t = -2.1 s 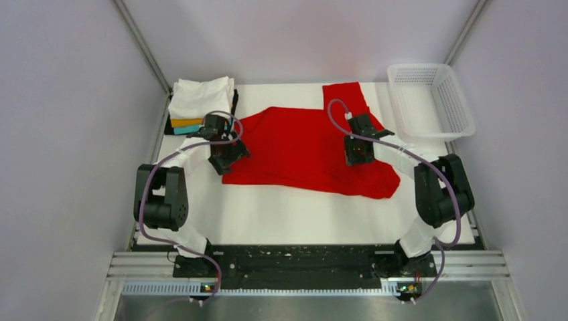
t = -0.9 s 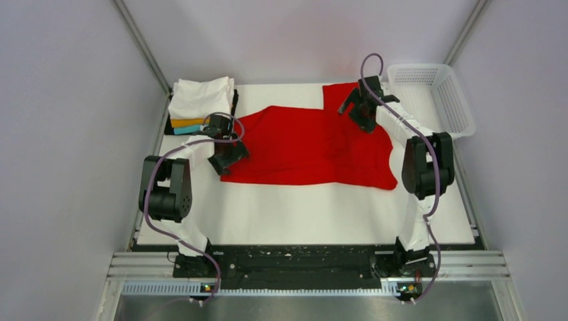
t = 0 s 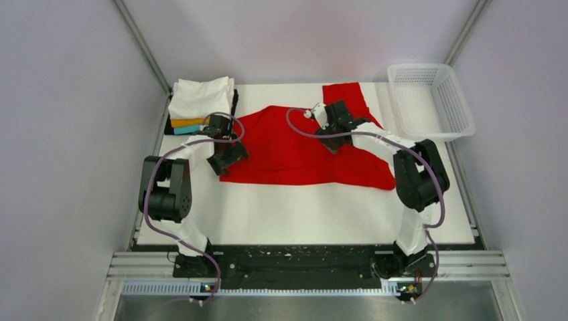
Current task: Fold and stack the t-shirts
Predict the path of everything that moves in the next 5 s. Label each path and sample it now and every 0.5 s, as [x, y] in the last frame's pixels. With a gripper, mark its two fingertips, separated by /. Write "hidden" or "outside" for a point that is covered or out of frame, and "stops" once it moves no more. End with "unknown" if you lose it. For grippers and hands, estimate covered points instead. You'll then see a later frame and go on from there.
red t-shirt: [311, 144] [311, 144] [311, 144] [311, 144] [311, 144] [312, 146] [313, 159] [314, 177] [314, 182] stops
robot's left gripper: [228, 171]/[246, 159] [228, 171]/[246, 159] [228, 171]/[246, 160] [229, 171]/[247, 159] [230, 171]/[248, 160] [230, 172]/[248, 160] [229, 194]/[246, 180] [224, 225]/[241, 208] [226, 182]/[244, 170] [240, 168]/[249, 163] [244, 164]/[249, 162]
robot's right gripper: [333, 146]/[344, 134] [336, 148]/[340, 142] [332, 139]/[332, 139] [328, 127]/[328, 127] [314, 123]/[335, 129] [338, 161]/[361, 166] [347, 191]/[371, 196] [350, 209]/[373, 216] [356, 173]/[380, 183] stops

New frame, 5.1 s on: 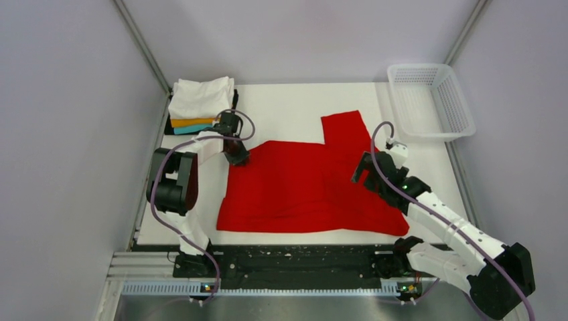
red t-shirt: [314, 182] [314, 182] [314, 182] [314, 182] [314, 182] [314, 184] [314, 189] [312, 197] stops
robot's left gripper: [246, 163]/[248, 162] [245, 156]/[246, 156] [241, 141]/[241, 140] [242, 145]/[242, 145] [242, 146]/[243, 146] [243, 148]/[243, 148] [240, 161]/[240, 161] [235, 174]/[235, 173] [233, 182]/[234, 182] [214, 200]/[235, 185] [227, 191]/[247, 177]
robot's right gripper: [357, 174]/[382, 184] [356, 158]/[382, 166] [342, 120]/[363, 126] [338, 107]/[353, 111] [348, 114]/[350, 114] [353, 119]/[353, 119] [362, 142]/[362, 142] [373, 174]/[373, 174] [375, 186]/[375, 186] [358, 208]/[383, 212] [333, 193]/[356, 196]

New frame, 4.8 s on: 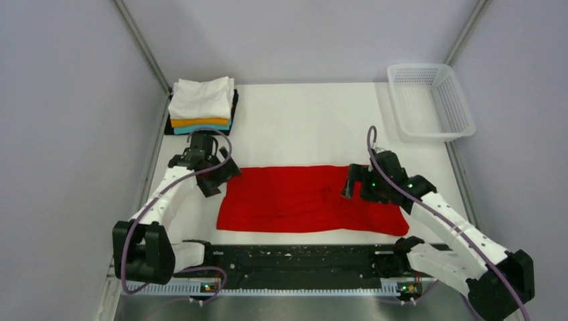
red t-shirt: [312, 200] [312, 200] [312, 200] [312, 193] [308, 182] [304, 173] [301, 163] [300, 161] [300, 163] [299, 170] [298, 161]
robot's left gripper: [221, 190]/[241, 175] [229, 191]/[250, 177] [243, 183]/[264, 172] [247, 189]/[268, 179] [260, 206]/[280, 193] [293, 214]/[314, 203] [272, 206]/[294, 195] [256, 231]/[272, 225] [273, 228]/[273, 228] [270, 235]/[270, 235] [279, 210]/[279, 210]
robot's right gripper: [343, 193]/[366, 197] [319, 216]/[341, 212] [340, 209]/[363, 216] [351, 194]/[372, 207] [324, 131]/[345, 135] [299, 106]/[317, 106] [325, 109]/[349, 110] [332, 217]/[354, 218] [328, 228]/[338, 230] [332, 240]/[332, 240] [322, 214]/[322, 214]

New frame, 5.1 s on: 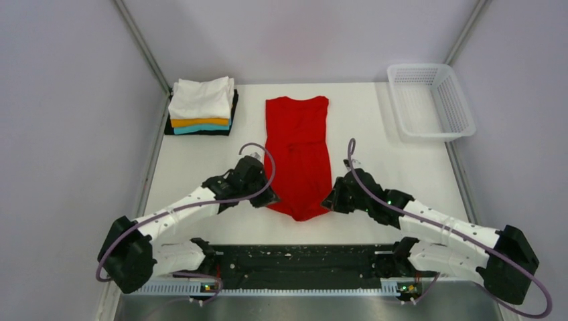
red t-shirt: [297, 157] [297, 147] [297, 143] [296, 143] [296, 143] [296, 143] [296, 143] [297, 145] [299, 153] [302, 166] [303, 182]
robot's left gripper: [279, 199]/[279, 199] [274, 166]/[274, 166] [271, 155]/[271, 155] [263, 153]/[275, 146] [252, 157]/[272, 147] [248, 191]/[267, 180] [256, 189]/[271, 180] [260, 189]/[269, 183] [269, 187]/[269, 187] [270, 213]/[270, 213] [270, 221]/[270, 221]
robot's right gripper: [323, 203]/[323, 203] [323, 163]/[323, 163] [324, 150]/[324, 150] [319, 143]/[331, 147] [318, 146]/[339, 151] [320, 173]/[337, 181] [324, 176]/[333, 180] [326, 182]/[331, 185] [326, 184]/[330, 186] [331, 209]/[331, 209] [331, 222]/[331, 222]

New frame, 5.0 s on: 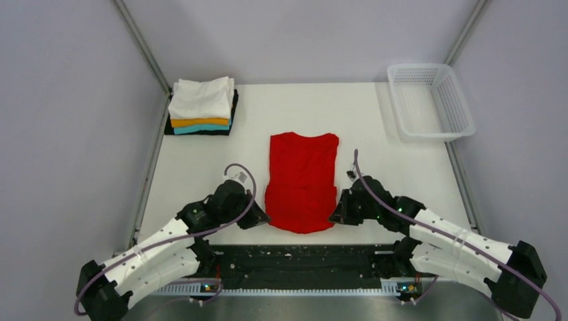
red t-shirt: [303, 183] [302, 165] [302, 158] [303, 154] [304, 152] [304, 153] [305, 158] [307, 165] [309, 168] [310, 168] [305, 162]
robot's left gripper: [270, 218]/[270, 218] [267, 165]/[267, 165] [268, 137]/[268, 137] [275, 125]/[275, 125] [267, 124]/[286, 115] [277, 142]/[295, 134] [281, 173]/[299, 166] [282, 159]/[302, 152] [280, 156]/[299, 147] [267, 145]/[288, 137] [263, 168]/[283, 159]
robot's right gripper: [330, 218]/[330, 218] [331, 168]/[331, 168] [336, 147]/[336, 147] [334, 140]/[334, 140] [337, 122]/[353, 133] [304, 125]/[318, 133] [309, 138]/[324, 147] [316, 145]/[331, 151] [322, 172]/[337, 181] [343, 157]/[362, 165] [371, 163]/[392, 175]

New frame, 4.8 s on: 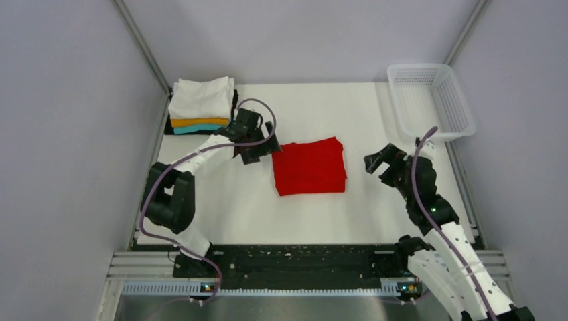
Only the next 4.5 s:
red t-shirt: [310, 168] [298, 153] [286, 139] [270, 122] [239, 91] [221, 83] [209, 94] [202, 97] stops
robot's left gripper: [260, 159]/[281, 150] [275, 172]/[290, 167] [283, 154]/[283, 154] [248, 104]/[248, 104] [222, 69]/[222, 69] [203, 62]/[204, 62] [181, 84]/[181, 84] [158, 91]/[181, 84] [185, 106]/[210, 95] [201, 191]/[222, 177]
robot's right gripper: [367, 157]/[387, 168] [374, 170]/[395, 182] [378, 173]/[400, 185] [380, 171]/[403, 183] [378, 173]/[401, 185] [378, 173]/[401, 185] [379, 178]/[402, 190] [380, 179]/[405, 191] [384, 173]/[408, 185] [385, 173]/[408, 186]

